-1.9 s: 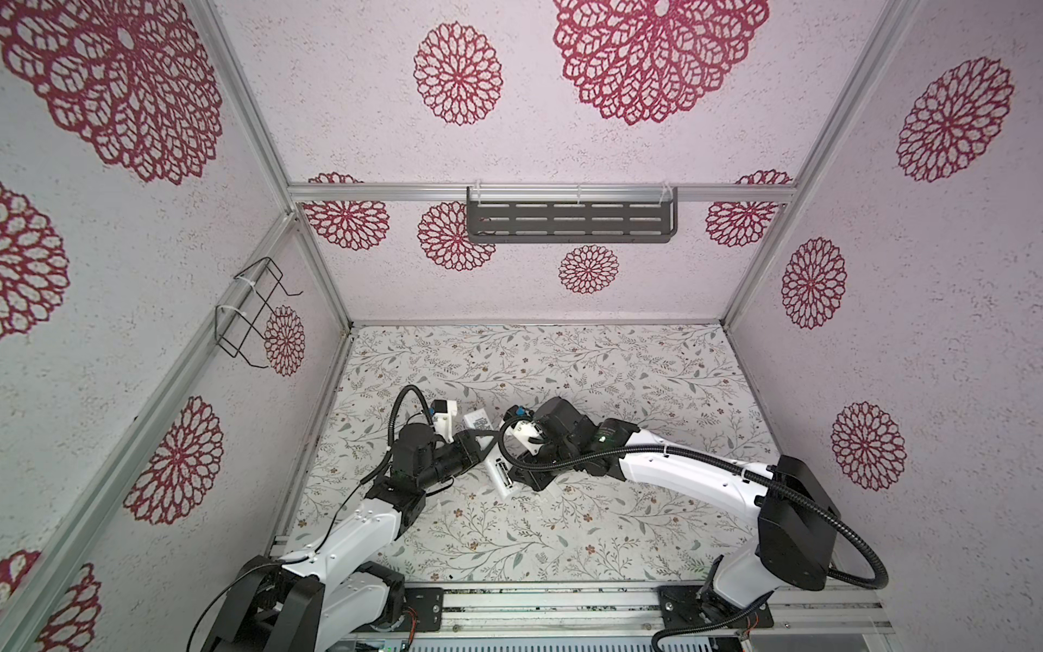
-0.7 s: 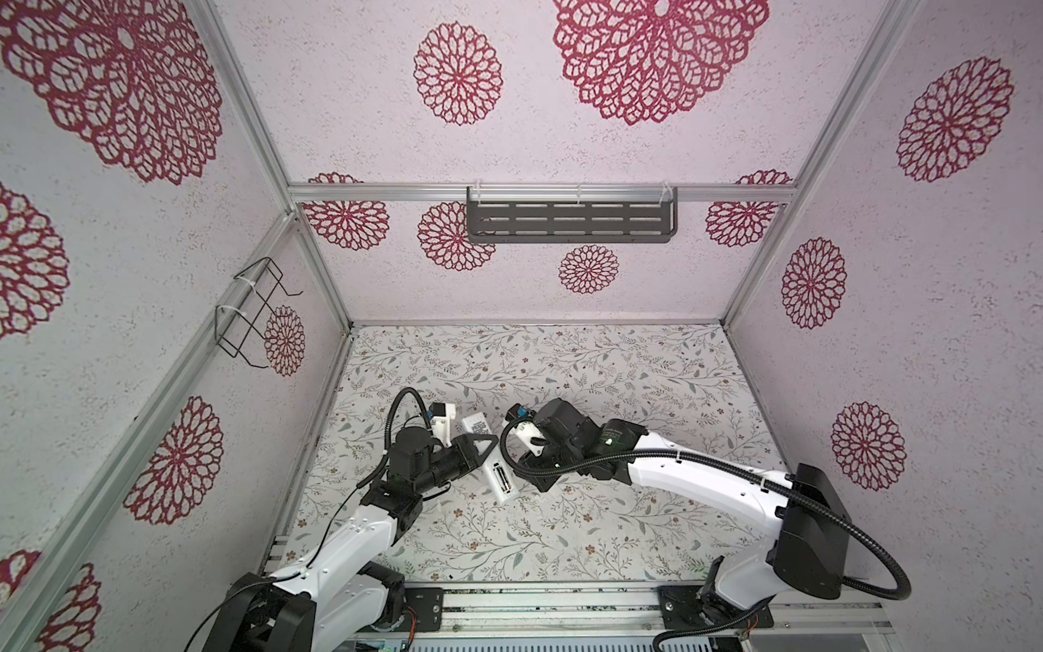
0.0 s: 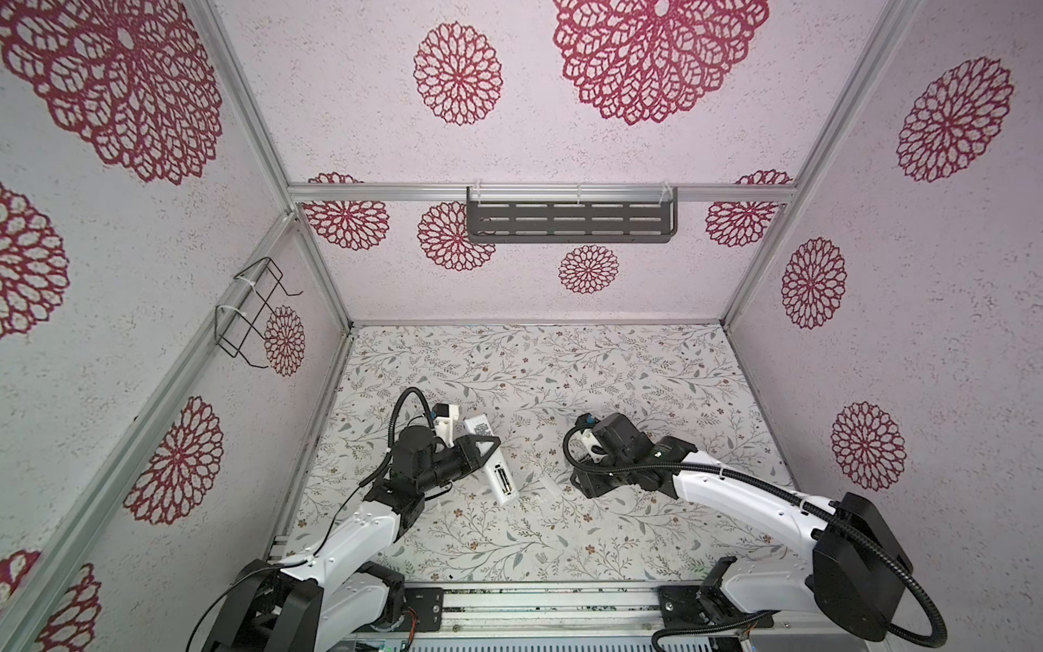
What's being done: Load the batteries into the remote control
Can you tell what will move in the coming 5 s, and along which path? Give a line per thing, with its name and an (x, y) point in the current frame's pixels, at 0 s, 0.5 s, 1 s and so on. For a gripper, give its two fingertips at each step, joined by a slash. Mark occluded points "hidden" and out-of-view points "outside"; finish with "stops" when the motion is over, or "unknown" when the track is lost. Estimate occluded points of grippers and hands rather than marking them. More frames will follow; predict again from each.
robot's right gripper: (573, 481)/(593, 472) (582, 469)/(603, 467) (577, 463)/(598, 459) (577, 459)/(595, 456) (575, 455)/(591, 451) (574, 450)/(585, 447) (568, 449)/(585, 444) (574, 444)/(580, 442) (578, 465)/(581, 463) (581, 482)/(584, 480) (580, 483)/(590, 477)

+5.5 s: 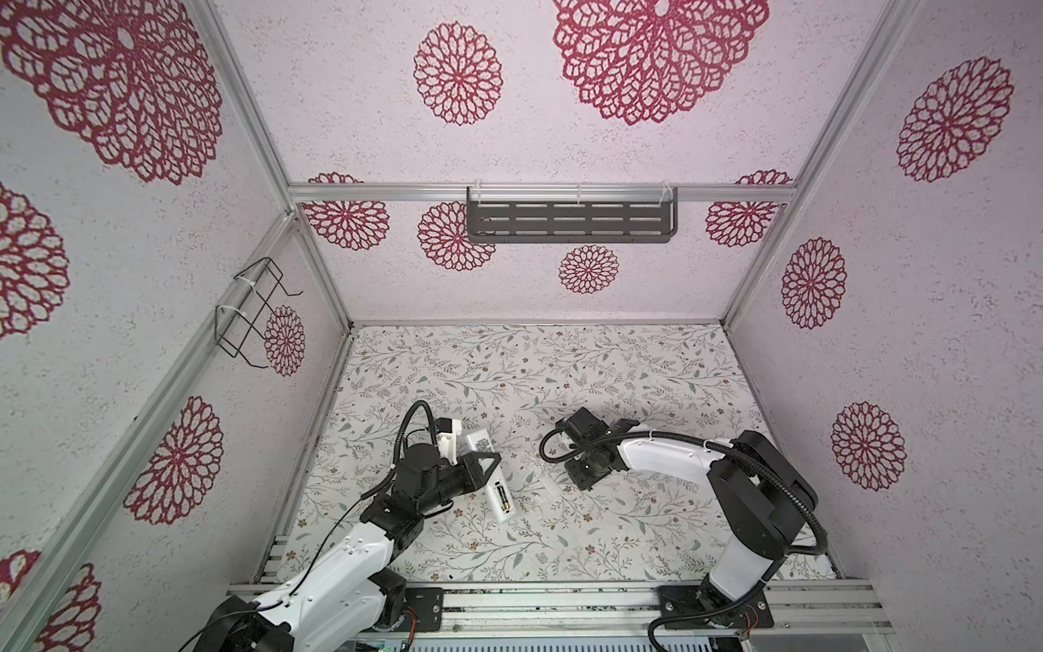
white remote control: (491, 474) (491, 478) (491, 479) (494, 474) (496, 463) (499, 454) stops
small black battery: (500, 499) (499, 502) (499, 504) (504, 497) (508, 484) (512, 474) stops
small black battery: hidden hidden hidden hidden (567, 455) (556, 454) (536, 459) (524, 465) (517, 468) stops
robot's left gripper: (495, 460)/(500, 458) (494, 463)/(499, 461) (494, 464)/(500, 462) (498, 459)/(503, 458) (499, 448)/(504, 447) (501, 436)/(506, 434) stops
robot's right gripper: (576, 478)/(586, 472) (576, 476)/(584, 471) (578, 475)/(581, 472) (576, 468)/(579, 466) (566, 451)/(569, 449) (551, 447)/(553, 444) (529, 449)/(530, 446) (514, 458)/(516, 455) (510, 458)/(512, 455) stops

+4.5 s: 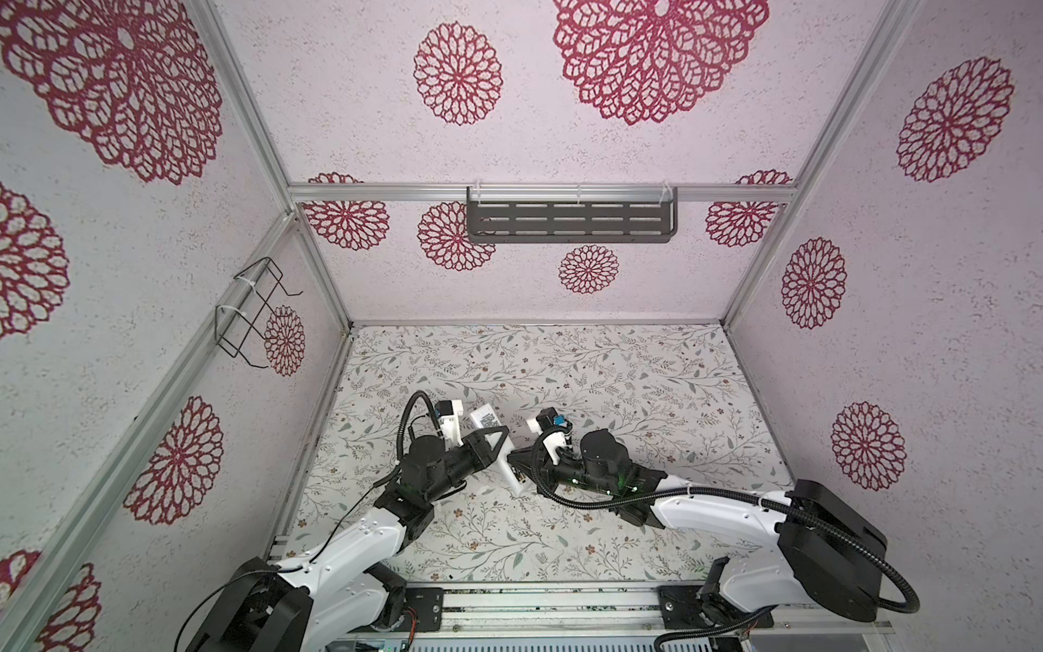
white remote control: (499, 450) (499, 450) (499, 450) (500, 450) (507, 453) (513, 471) (514, 480) stops
small black battery: (510, 469) (510, 469) hidden hidden (517, 476) hidden hidden hidden (520, 510) hidden hidden
small black battery: (515, 469) (513, 469) hidden hidden (521, 476) hidden hidden hidden (525, 510) hidden hidden
robot's left gripper: (503, 432)/(507, 430) (504, 433)/(508, 431) (504, 432)/(508, 430) (506, 433)/(510, 431) (514, 438)/(518, 436) (523, 455)/(526, 454) stops
robot's right gripper: (508, 459)/(510, 456) (506, 462)/(510, 457) (502, 470)/(511, 458) (501, 470)/(514, 451) (520, 477)/(529, 452) (531, 497)/(532, 480) (529, 499)/(530, 483) (523, 500)/(523, 483) (521, 499)/(521, 485) stops

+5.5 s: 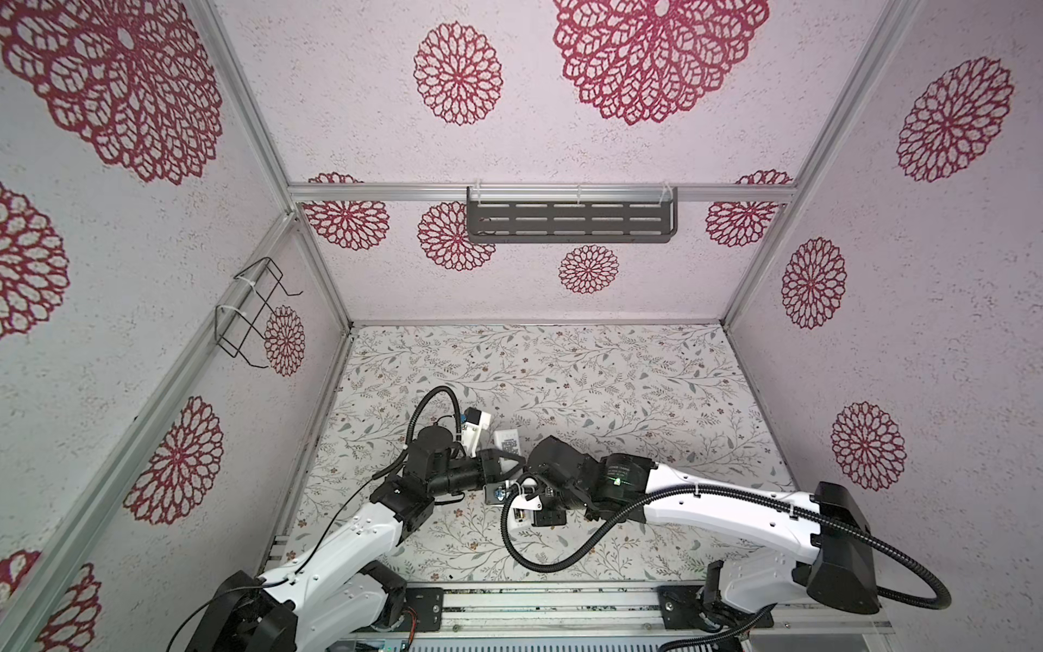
white remote control: (513, 484) (512, 483) (503, 477) (489, 468) (479, 469) stops
robot's left gripper: (521, 464)/(526, 463) (520, 464)/(525, 462) (515, 454)/(520, 452) (492, 452)/(496, 450) (482, 454)/(487, 452) stops
robot's right gripper: (516, 499)/(515, 497) (516, 499)/(516, 497) (518, 503)/(520, 479) (550, 470)/(570, 437) (547, 486)/(571, 459) (538, 489)/(561, 465) (539, 486)/(556, 468) (538, 483)/(549, 472) (541, 484)/(548, 477) (543, 482)/(550, 475) (539, 452)/(548, 446)

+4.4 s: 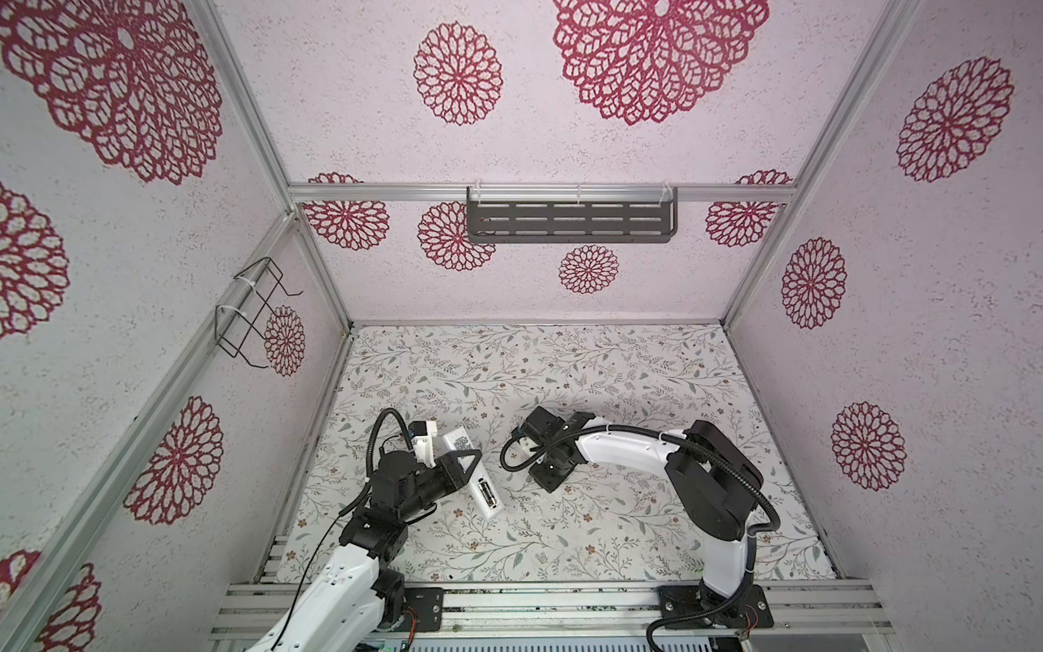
white remote control: (474, 473) (474, 468) (473, 459) stops
small black battery: (486, 494) (486, 489) (487, 478) (487, 470) (484, 471) hidden hidden hidden hidden hidden hidden
small black battery: (491, 492) (491, 487) (491, 477) (490, 468) (487, 469) hidden hidden hidden hidden hidden hidden
robot's left gripper: (476, 456)/(480, 454) (477, 452)/(481, 450) (472, 439)/(476, 437) stops
robot's right gripper: (542, 483)/(549, 476) (540, 458)/(547, 451) (527, 440)/(536, 434) (497, 449)/(505, 442) (482, 455)/(490, 447) (480, 458)/(488, 451) (480, 460)/(488, 453) (479, 463)/(487, 456) (479, 465)/(487, 457) (474, 471)/(487, 458) (474, 475)/(492, 456)

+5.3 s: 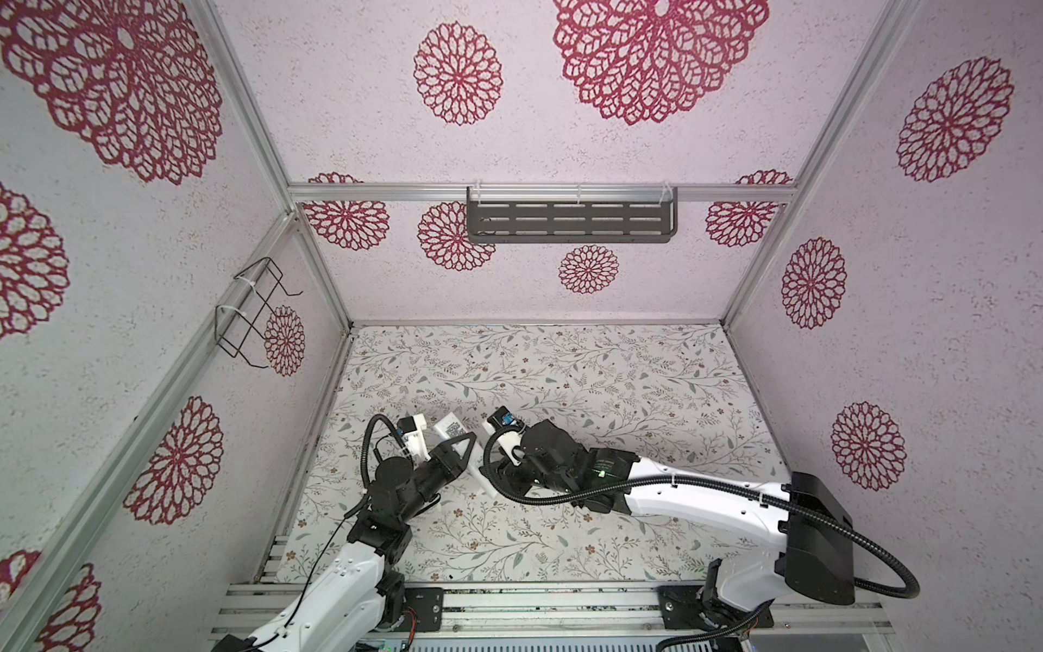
white remote control: (468, 455) (469, 456) (469, 458) (468, 460) (469, 456) (468, 451) (470, 451) (480, 442) (517, 410) stops
white battery cover: (486, 478) (486, 479) (486, 481) (486, 482) (487, 479) (486, 474) hidden hidden (530, 434) stops
robot's left gripper: (471, 438)/(475, 436) (473, 440)/(477, 437) (473, 441)/(477, 438) (471, 445)/(475, 442) (472, 440)/(476, 438) (472, 438)/(475, 436) (471, 437)/(474, 434) (469, 435)/(480, 426) (478, 422)/(496, 425) (511, 421)/(524, 437) (520, 422)/(528, 436)
robot's right gripper: (482, 468)/(501, 450) (489, 464)/(507, 448) (488, 466)/(505, 451) (486, 468)/(502, 454) (489, 466)/(515, 442) (482, 483)/(507, 457) (481, 486)/(494, 472) (491, 482)/(505, 467) (521, 447)/(532, 433) (520, 463)/(521, 448) (521, 464)/(519, 450)

